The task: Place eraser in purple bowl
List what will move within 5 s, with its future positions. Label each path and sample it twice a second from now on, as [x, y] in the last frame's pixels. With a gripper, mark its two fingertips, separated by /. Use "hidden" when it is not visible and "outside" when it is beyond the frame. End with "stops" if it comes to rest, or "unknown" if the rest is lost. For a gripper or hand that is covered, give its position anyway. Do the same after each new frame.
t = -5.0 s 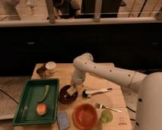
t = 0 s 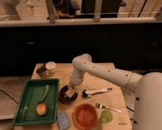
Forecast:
robot's right gripper: [72, 92]/[71, 91] [72, 91]/[72, 91] [75, 94]/[68, 89] [79, 96]/[65, 87] stops

